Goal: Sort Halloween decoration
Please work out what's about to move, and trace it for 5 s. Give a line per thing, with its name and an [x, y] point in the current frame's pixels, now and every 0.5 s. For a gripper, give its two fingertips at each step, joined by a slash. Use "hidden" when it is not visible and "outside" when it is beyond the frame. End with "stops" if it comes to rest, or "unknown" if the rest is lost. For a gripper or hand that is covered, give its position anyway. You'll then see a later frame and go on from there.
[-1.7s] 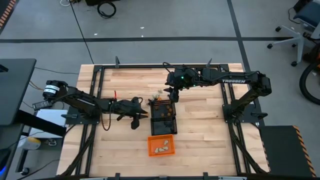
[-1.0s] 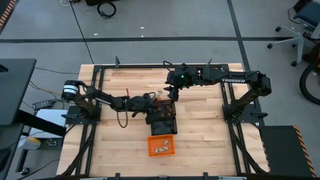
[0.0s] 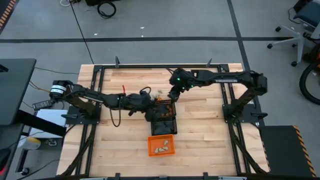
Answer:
robot's left gripper: [158, 106]/[160, 110] [152, 102]/[156, 104] [149, 100]/[154, 103] [149, 99]/[153, 101] [149, 99]/[153, 102] [148, 100]/[152, 103] [147, 100]/[151, 103] [145, 98]/[149, 102] [144, 99]/[145, 104] [145, 102]/[147, 108] [149, 101]/[150, 106]
robot's right gripper: [169, 93]/[172, 89] [165, 93]/[167, 89] [165, 94]/[167, 91] [170, 97]/[172, 94] [171, 96]/[172, 95] [172, 95]/[172, 95] [169, 104]/[169, 103] [167, 121]/[167, 120] [170, 124]/[168, 120] [167, 110]/[165, 105] [168, 108]/[167, 103]

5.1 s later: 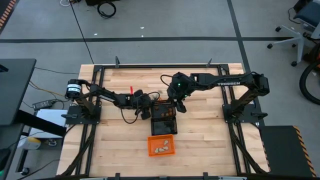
robot's left gripper: [149, 102]/[150, 106] [146, 106]/[146, 107] [148, 116]/[149, 117] [157, 122]/[158, 123] [160, 120]/[161, 124] [159, 115]/[160, 118] [150, 114]/[150, 115] [143, 107]/[144, 108] stops
robot's right gripper: [168, 108]/[167, 103] [168, 103]/[168, 98] [168, 94]/[168, 89] [166, 89]/[166, 84] [167, 90]/[167, 85] [166, 91]/[166, 87] [162, 94]/[163, 91] [157, 94]/[159, 91] [158, 92]/[161, 88] [160, 93]/[161, 91] [159, 93]/[160, 91]

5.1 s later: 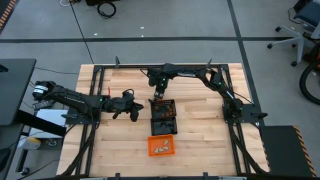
robot's left gripper: [143, 106]/[144, 107] [142, 106]/[143, 107] [139, 111]/[139, 113] [137, 112]/[138, 114] [138, 112]/[138, 113] [141, 106]/[141, 107] [141, 107]/[142, 108] [138, 105]/[139, 108] [138, 105]/[139, 108] [136, 106]/[138, 109] [135, 106]/[136, 109]
robot's right gripper: [159, 93]/[160, 91] [158, 105]/[158, 103] [159, 127]/[159, 126] [160, 145]/[160, 142] [160, 144]/[161, 139] [158, 122]/[159, 117] [155, 94]/[159, 90] [154, 92]/[158, 89] [151, 96]/[156, 93] [153, 99]/[157, 96] [154, 98]/[156, 96]

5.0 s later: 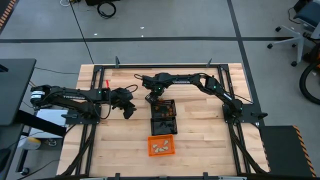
robot's left gripper: [135, 106]/[136, 109] [137, 105]/[138, 109] [138, 98]/[139, 102] [139, 99]/[139, 103] [138, 100]/[139, 104] [138, 100]/[138, 104] [137, 100]/[138, 104] [138, 100]/[138, 104] [138, 99]/[138, 103] [138, 97]/[139, 101] [139, 97]/[140, 100]
robot's right gripper: [154, 98]/[156, 96] [154, 96]/[155, 95] [153, 96]/[154, 94] [155, 123]/[154, 120] [165, 143]/[164, 141] [165, 147]/[164, 143] [165, 142]/[165, 138] [162, 120]/[163, 115] [158, 97]/[159, 92] [151, 88]/[153, 84] [155, 93]/[157, 88]

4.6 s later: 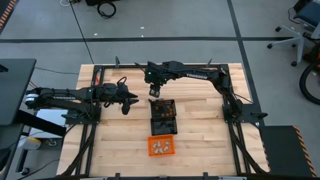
small black bat: [150, 100] [150, 100] [150, 100] [150, 100] [150, 100] [150, 100] [149, 101] [148, 103] [141, 119] [153, 118] [158, 124]
robot's left gripper: [138, 97]/[139, 100] [139, 97]/[141, 101] [143, 97]/[144, 100] [147, 94]/[148, 98] [151, 96]/[152, 99] [151, 101]/[151, 105] [150, 103]/[150, 106] [149, 106]/[149, 106] [144, 120]/[144, 121] [156, 119]/[156, 120] [158, 116]/[157, 120]
robot's right gripper: [151, 88]/[153, 83] [155, 94]/[157, 90] [159, 94]/[161, 90] [162, 90]/[164, 86] [163, 90]/[165, 85] [164, 91]/[166, 86] [164, 92]/[166, 87] [165, 92]/[167, 87] [163, 90]/[165, 85] [165, 88]/[167, 84] [167, 87]/[169, 82]

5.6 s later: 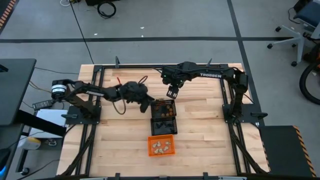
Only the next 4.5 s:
robot's left gripper: [155, 100]/[156, 103] [156, 88]/[159, 90] [161, 89]/[165, 91] [161, 92]/[165, 94] [160, 94]/[164, 98] [161, 96]/[164, 102] [161, 97]/[163, 101] [161, 98]/[162, 100] [162, 96]/[163, 96] [163, 94]/[164, 95]
robot's right gripper: [172, 90]/[174, 86] [174, 91]/[175, 86] [183, 85]/[185, 81] [184, 78]/[186, 74] [182, 81]/[184, 77] stops

